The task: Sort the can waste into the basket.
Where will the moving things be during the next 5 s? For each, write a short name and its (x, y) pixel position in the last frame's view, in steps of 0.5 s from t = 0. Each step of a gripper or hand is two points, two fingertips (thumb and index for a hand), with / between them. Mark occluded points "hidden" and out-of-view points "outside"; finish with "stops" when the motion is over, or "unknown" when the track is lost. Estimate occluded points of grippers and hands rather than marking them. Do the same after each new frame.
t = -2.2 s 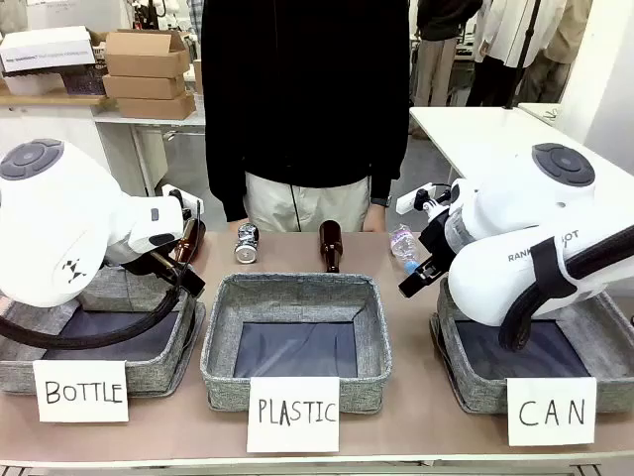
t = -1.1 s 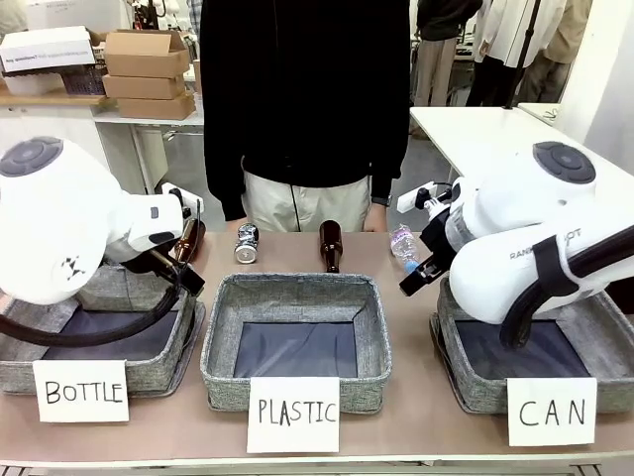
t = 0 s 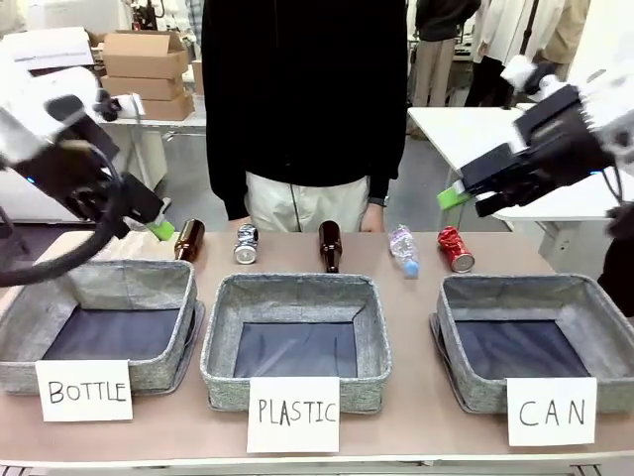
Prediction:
brown glass bottle: (187, 244) (187, 244) (187, 244) (186, 245) (213, 200) (264, 94) (255, 80) (195, 184) (136, 289) (114, 332) (118, 333)
hand on the left: (249, 235)/(243, 246) (248, 235)/(242, 246) (243, 236)/(234, 246) (217, 242)/(194, 244) (228, 203)/(204, 206) (278, 101)/(264, 108) (271, 84)/(250, 79) (213, 176)/(175, 174) (155, 268)/(100, 269) (187, 265)/(151, 271) (240, 228)/(230, 240)
hand on the right: (362, 232)/(369, 241) (361, 232)/(369, 241) (361, 232)/(369, 241) (361, 232)/(369, 241) (360, 232)/(368, 241) (360, 232)/(368, 241) (361, 231)/(369, 240) (362, 230)/(370, 238) (363, 229)/(371, 236) (357, 230)/(365, 238) (347, 229)/(354, 238)
robot's left gripper: (169, 236)/(130, 232) (77, 205)/(63, 253) (44, 177)/(53, 236) (51, 187)/(54, 244) stops
robot's right gripper: (479, 212)/(444, 201) (511, 189)/(533, 127) (520, 196)/(541, 130) (524, 192)/(549, 122) (516, 201)/(525, 141) (519, 214)/(485, 196) (524, 223)/(487, 207) (495, 227)/(456, 223) (480, 241)/(444, 237) (472, 251)/(438, 247) (468, 257)/(443, 255)

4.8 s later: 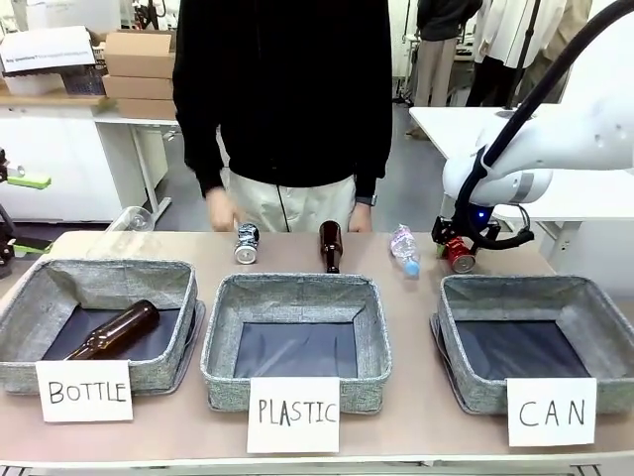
brown glass bottle: (331, 245) (331, 245) (331, 245) (331, 245) (322, 208) (301, 115) (290, 61) (267, 47) (231, 42) (158, 186) (84, 330)
red can: (457, 250) (459, 249) (468, 236) (519, 228) (574, 250) (576, 257) (528, 310) (497, 342) stops
hand on the left: (243, 224)/(232, 236) (235, 234)/(227, 245) (229, 237)/(222, 248) (234, 237)/(227, 248) (243, 234)/(236, 246) (245, 231)/(238, 243) (257, 172)/(251, 187) (258, 99)/(249, 112) (248, 40)/(233, 49) (166, 183)/(142, 187) (85, 326)/(51, 325)
hand on the right: (350, 231)/(358, 240) (343, 227)/(350, 234) (340, 228)/(347, 236) (340, 226)/(349, 233) (327, 191)/(340, 193) (294, 110)/(310, 103) (279, 60)/(297, 45) (294, 108)/(309, 101) (321, 206)/(329, 220) (337, 217)/(344, 227) (353, 228)/(360, 234)
robot's right gripper: (458, 257)/(450, 256) (455, 257)/(455, 257) (465, 256)/(448, 255) (515, 219)/(495, 217) (575, 280)/(567, 284) (571, 271)/(560, 278) (574, 266)/(558, 273) (575, 261)/(555, 267) (555, 190)/(564, 154) (555, 174)/(574, 129) (559, 175)/(577, 131)

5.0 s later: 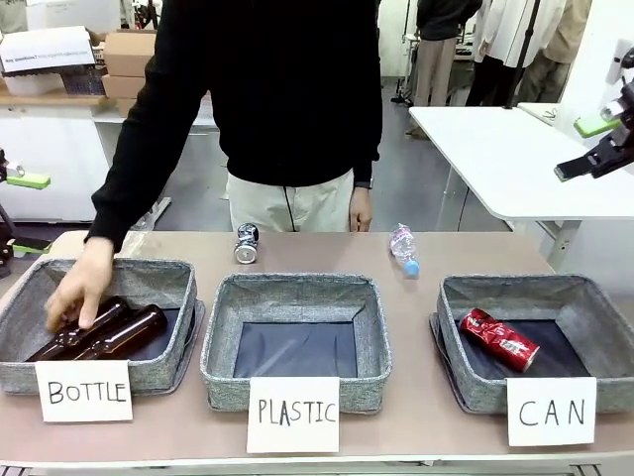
black and silver can: (247, 243) (247, 243) (247, 243) (247, 243) (247, 243) (247, 243) (248, 243) (248, 243) (249, 243) (242, 232) (211, 205)
plastic water bottle with blue cap: (404, 250) (404, 250) (404, 250) (404, 250) (404, 250) (404, 247) (404, 240) (334, 85) (309, 39) stops
hand on the left: (85, 326)/(51, 325) (245, 217)/(231, 222) (236, 231)/(227, 243) (236, 235)/(229, 246) (239, 235)/(231, 246) (244, 235)/(236, 246) stops
hand on the right: (353, 228)/(360, 234) (346, 229)/(354, 237) (338, 227)/(345, 234) (335, 228)/(342, 236) (337, 227)/(345, 233) (352, 229)/(364, 234) (381, 235)/(406, 238) (319, 89)/(347, 76) (297, 45)/(322, 26) stops
robot's left gripper: (49, 186)/(52, 244) (49, 186)/(52, 244) (185, 180)/(158, 215) (265, 210)/(228, 217) (258, 218)/(220, 225) (269, 233)/(233, 238) (273, 244)/(238, 248) (256, 250)/(251, 251) (262, 249)/(244, 250) (259, 247)/(241, 249) (214, 202)/(195, 206)

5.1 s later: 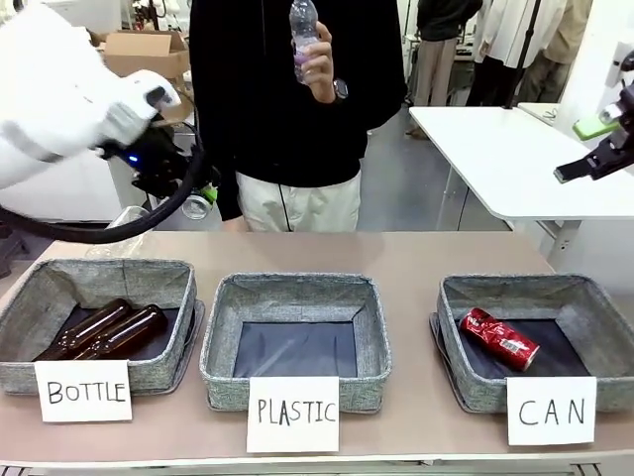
black and silver can: (201, 197) (175, 245) (263, 240) (380, 222) (504, 262) (534, 292) (532, 307) (531, 330) stops
plastic water bottle with blue cap: (305, 38) (303, 42) (303, 44) (302, 45) (302, 45) (302, 48) (304, 51) (306, 56) (310, 85) (313, 115) (292, 351)
hand on the right: (293, 43)/(318, 24) (292, 45)/(316, 26) (291, 46)/(316, 28) (290, 48)/(315, 30) (289, 48)/(315, 30) (289, 53)/(315, 34) (291, 57)/(317, 38) (293, 61)/(319, 43) (295, 91)/(323, 73) (297, 120)/(327, 104) (292, 325)/(306, 358)
robot's left gripper: (214, 198)/(195, 203) (175, 269)/(169, 269) (192, 253)/(183, 254) (374, 241)/(370, 232) (517, 277)/(510, 262) (537, 312)/(527, 296) (536, 311)/(520, 288) (525, 308)/(502, 280) (416, 227)/(390, 227) (233, 144)/(224, 178) (204, 147)/(199, 184)
robot's right gripper: (559, 177)/(575, 133) (559, 177)/(576, 134) (561, 176)/(577, 134) outside outside outside outside outside outside (520, 159)/(526, 107) (519, 158)/(524, 105)

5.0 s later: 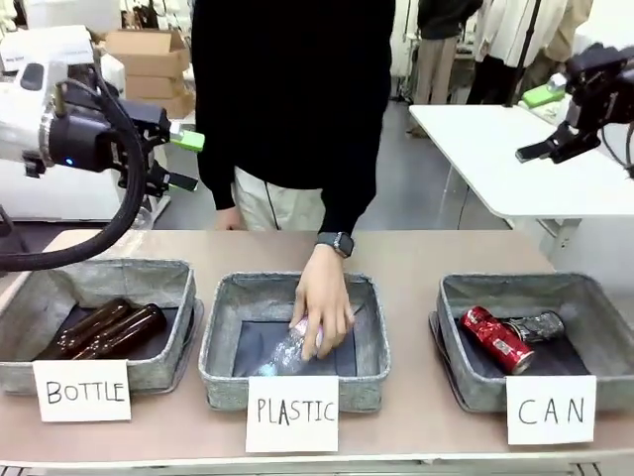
plastic water bottle with blue cap: (292, 351) (300, 352) (302, 351) (302, 351) (302, 351) (302, 351) (302, 351) (302, 351) (307, 352) (331, 354) (332, 354)
clear plastic container: (121, 236) (121, 236) (121, 236) (121, 236) (121, 236) (151, 214) (275, 112) (282, 98) (279, 307) (279, 338) (280, 337)
hand on the left: (241, 227)/(231, 239) (233, 231)/(225, 242) (227, 235)/(220, 246) (212, 236)/(198, 244) (176, 238)/(144, 240) (171, 215)/(137, 215) (262, 104)/(285, 115) (264, 81)/(285, 101) (277, 264)/(245, 291) (267, 233)/(234, 256) (236, 230)/(222, 241)
hand on the right: (292, 325)/(306, 358) (308, 273)/(322, 291) (331, 221)/(338, 228) (338, 229)/(344, 238) (344, 230)/(351, 239) (349, 230)/(356, 240) (348, 230)/(355, 240) (353, 230)/(360, 240) (356, 229)/(363, 238) (355, 228)/(362, 236) (340, 228)/(347, 236)

